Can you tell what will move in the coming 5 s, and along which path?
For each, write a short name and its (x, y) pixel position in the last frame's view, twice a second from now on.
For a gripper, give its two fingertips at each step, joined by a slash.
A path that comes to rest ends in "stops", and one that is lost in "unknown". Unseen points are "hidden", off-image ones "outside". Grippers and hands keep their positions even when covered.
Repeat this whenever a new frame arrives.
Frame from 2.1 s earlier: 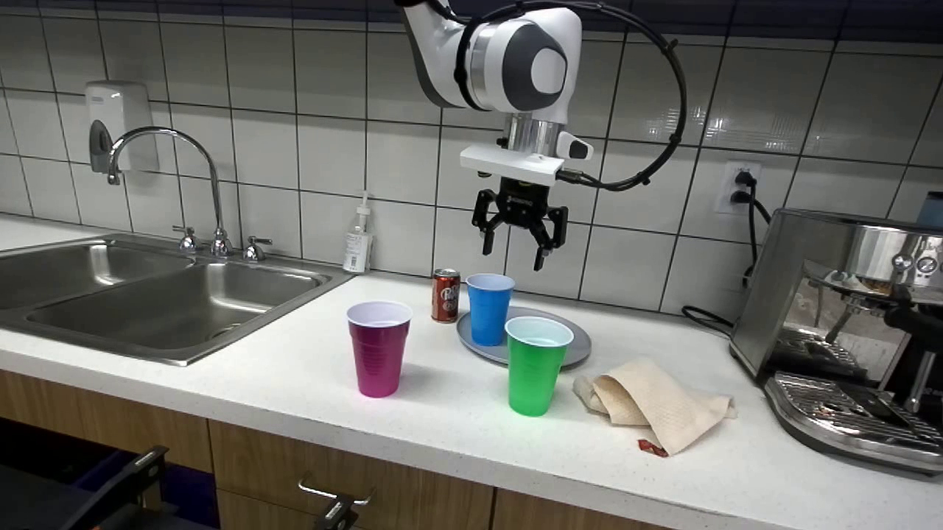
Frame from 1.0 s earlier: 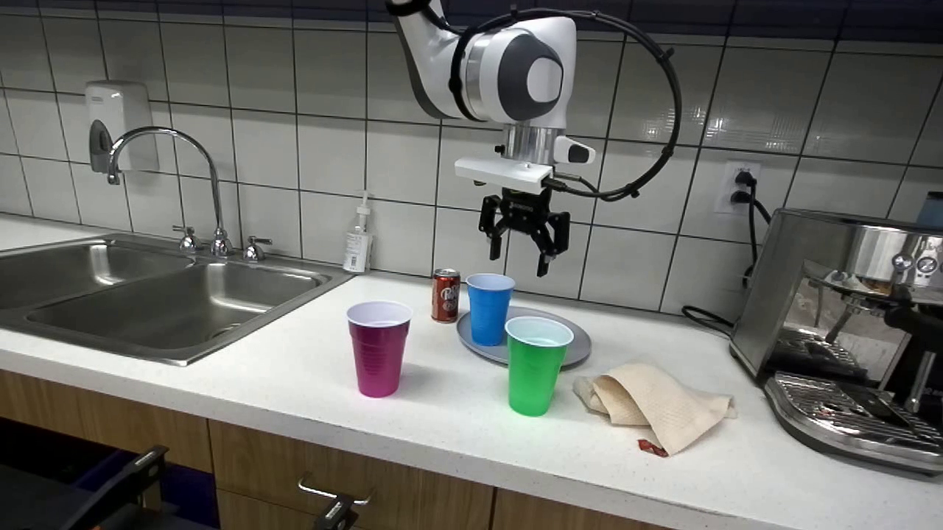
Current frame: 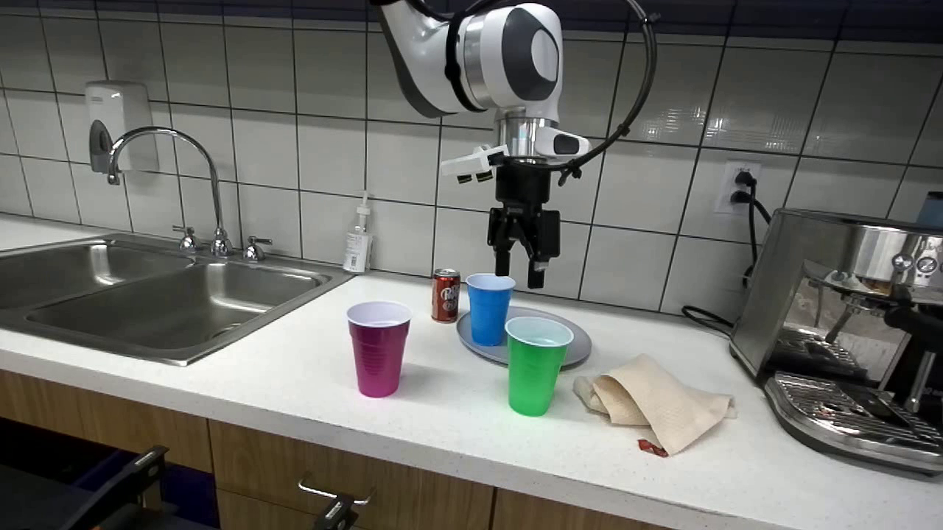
green plastic cup: (536, 364) (536, 364) (536, 364) (536, 364) (536, 364) (534, 361) (536, 359) (544, 345) (551, 319) (563, 306) (566, 296)
gripper: (537, 289)/(503, 278) (540, 291)/(509, 279) (547, 307)/(517, 292) (539, 323)/(511, 308) (531, 333)/(506, 319) (525, 337)/(515, 331) (527, 331)/(525, 330) (539, 320)/(537, 319) (540, 295)/(539, 294) (555, 281)/(553, 280) (565, 277)/(564, 276)

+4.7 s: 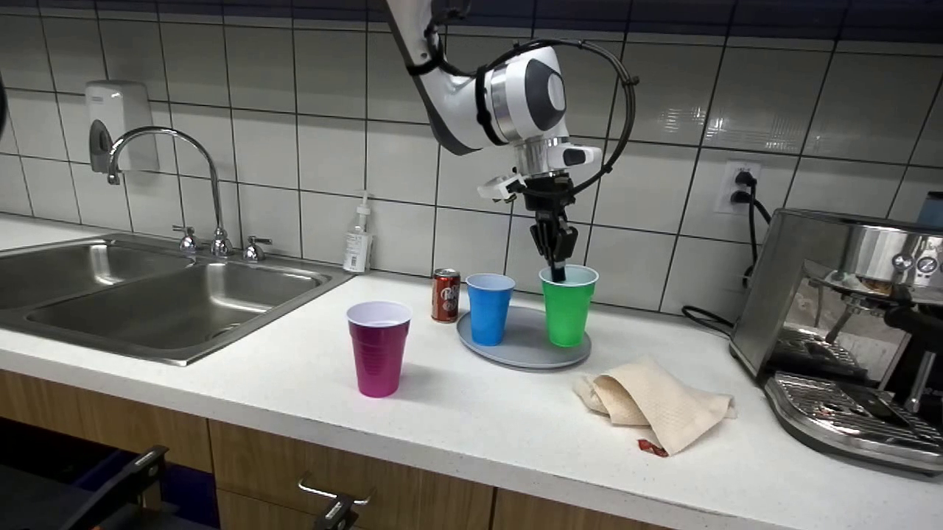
green plastic cup: (567, 305) (566, 292) (550, 293) (543, 295) stops
gripper: (560, 282)/(558, 282) (561, 272)/(560, 272) (545, 273)/(544, 273) (536, 281)/(535, 280) (536, 280)/(534, 279) (547, 281)/(531, 275) (561, 266)/(535, 258) (564, 260)/(536, 250) (552, 264)/(522, 251) (528, 261)/(497, 246) (499, 266)/(464, 251)

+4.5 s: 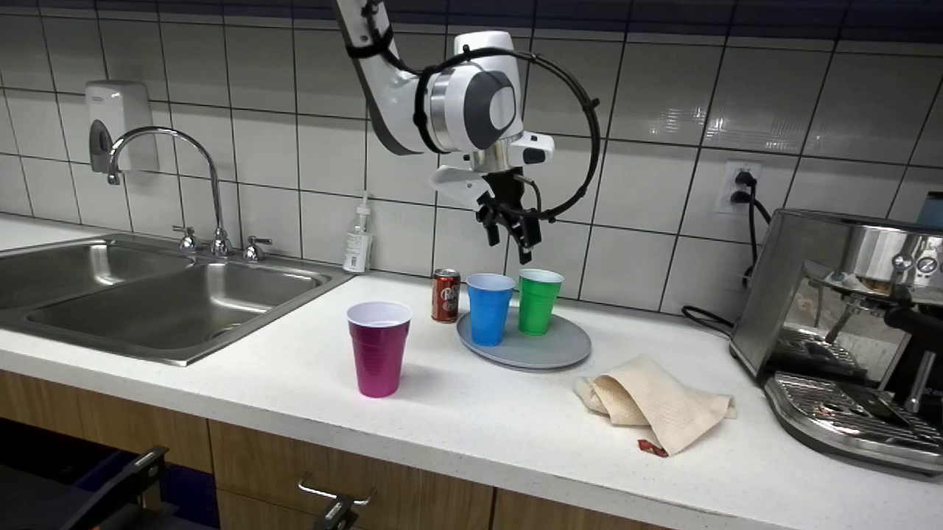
gripper: (526, 262)/(495, 246) (498, 267)/(462, 251) (475, 263)/(436, 247) (444, 267)/(403, 250) (384, 275)/(343, 261) (366, 282)/(324, 269) (365, 283)/(323, 270) (365, 283)/(323, 270) (365, 284)/(323, 271) (368, 288)/(328, 274) (372, 301)/(334, 288)

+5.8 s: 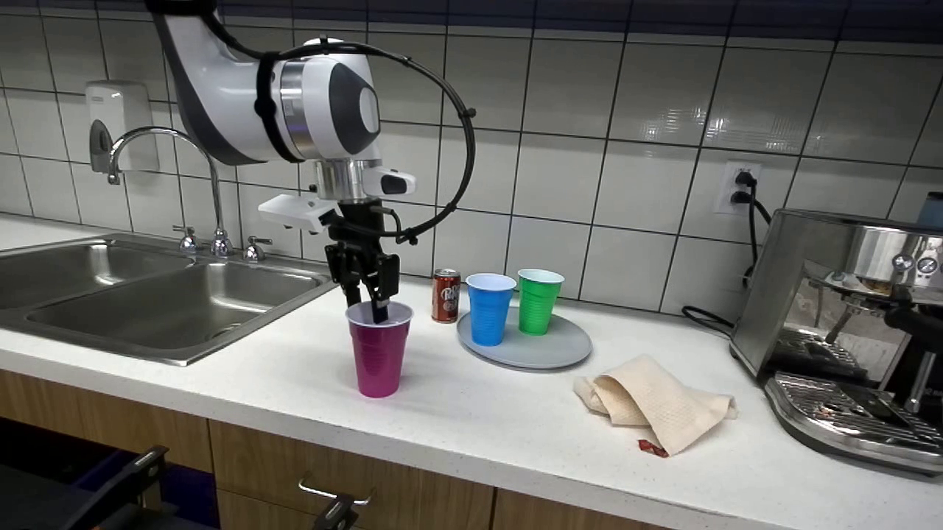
magenta plastic cup: (379, 347) (384, 345) (400, 331) (416, 316) (460, 308) (490, 297) (527, 300) (553, 307) (555, 315) stops
gripper: (381, 320)/(354, 311) (372, 321)/(368, 320) (376, 316)/(374, 315) (395, 296)/(393, 296) (437, 288)/(435, 287) (466, 277)/(464, 276) (508, 281)/(506, 281) (532, 290)/(529, 290) (533, 301)/(531, 301) stops

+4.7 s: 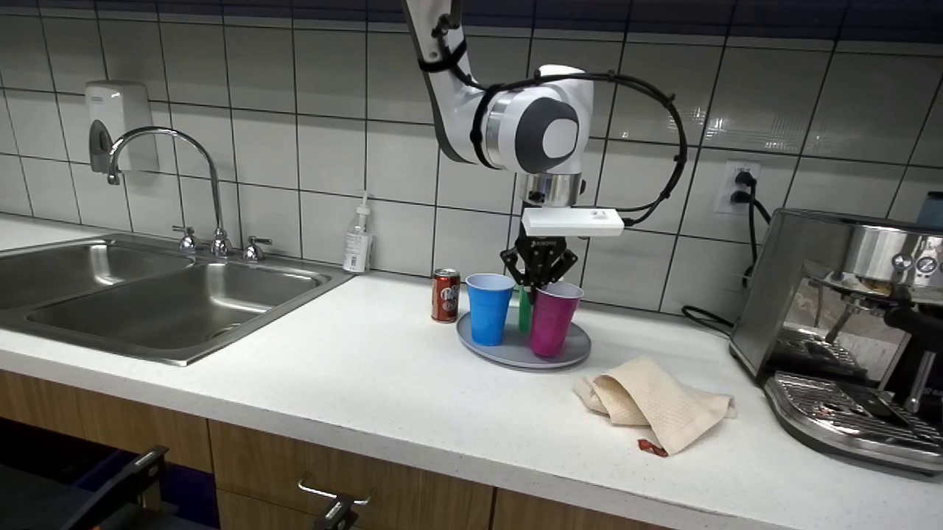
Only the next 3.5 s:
gripper: (533, 304)/(532, 304) (543, 303)/(526, 304) (557, 295)/(514, 299) (566, 278)/(519, 281) (563, 267)/(513, 266) (544, 268)/(489, 265) (521, 270)/(463, 266) (516, 271)/(455, 267)

